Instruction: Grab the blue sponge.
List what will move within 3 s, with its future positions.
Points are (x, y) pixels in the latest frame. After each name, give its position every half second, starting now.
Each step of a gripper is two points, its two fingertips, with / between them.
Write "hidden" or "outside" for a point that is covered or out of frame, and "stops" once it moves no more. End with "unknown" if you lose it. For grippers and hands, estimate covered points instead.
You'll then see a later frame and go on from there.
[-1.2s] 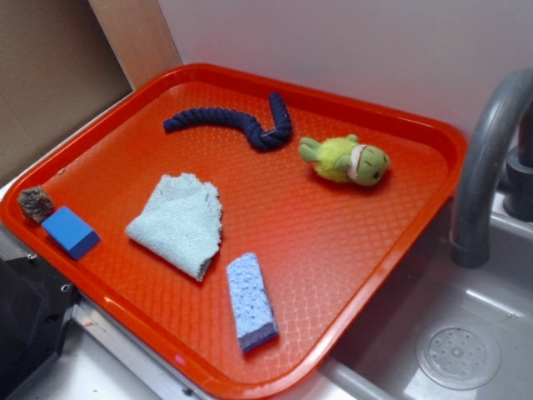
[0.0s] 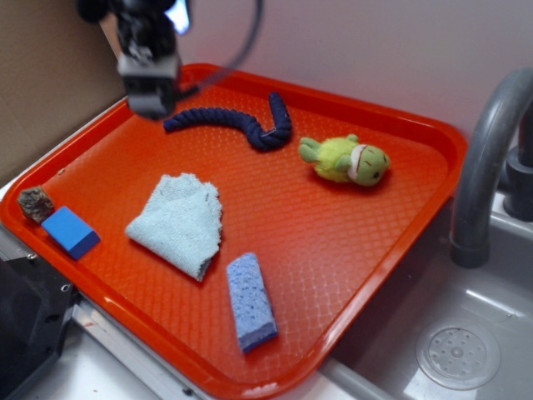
blue sponge: (252, 302) (252, 302) (252, 302) (257, 301) (258, 268) (226, 198) (168, 73)
robot's right gripper: (190, 38)/(174, 104) (244, 164)/(174, 223) (266, 239)/(186, 265) (298, 294)/(220, 316) (286, 285)/(235, 305) (243, 188)/(212, 227) (169, 68)/(163, 101)

